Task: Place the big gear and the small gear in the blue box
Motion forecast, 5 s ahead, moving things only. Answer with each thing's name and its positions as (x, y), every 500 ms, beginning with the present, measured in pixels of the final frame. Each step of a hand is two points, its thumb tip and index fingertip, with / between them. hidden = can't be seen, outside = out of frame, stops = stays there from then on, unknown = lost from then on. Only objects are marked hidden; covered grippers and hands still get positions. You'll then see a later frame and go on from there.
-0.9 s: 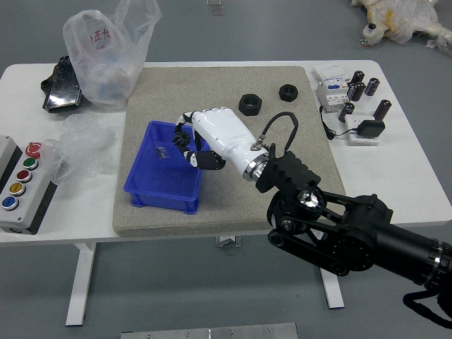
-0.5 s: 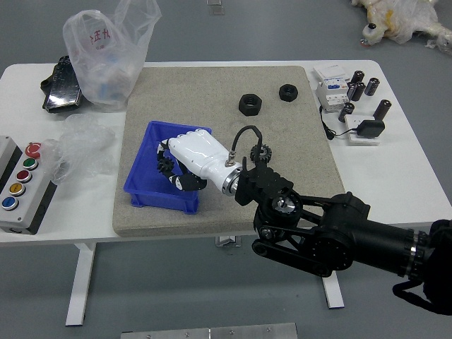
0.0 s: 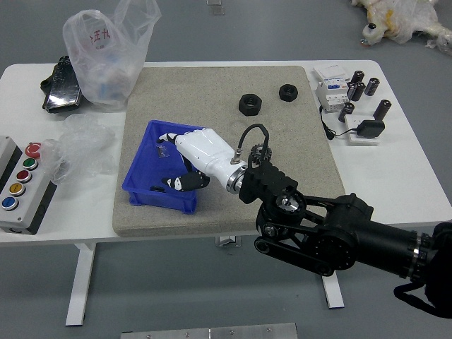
small black gear: (157, 191) (145, 185) (146, 186) (146, 186) stops
big black gear: (261, 155) (261, 155) (261, 155) (261, 155) (257, 145) (179, 155) (173, 163) (173, 177) (184, 173) (191, 165) (191, 165)
white and black robot hand: (162, 181)/(157, 141) (237, 135)/(246, 100) (243, 158)/(251, 123) (251, 169)/(256, 140) (251, 155)/(254, 133) (176, 169)/(172, 142) (173, 177)/(168, 150) (173, 185)/(165, 150) (181, 172)/(178, 124) (243, 138)/(246, 100) (319, 112)/(325, 93)

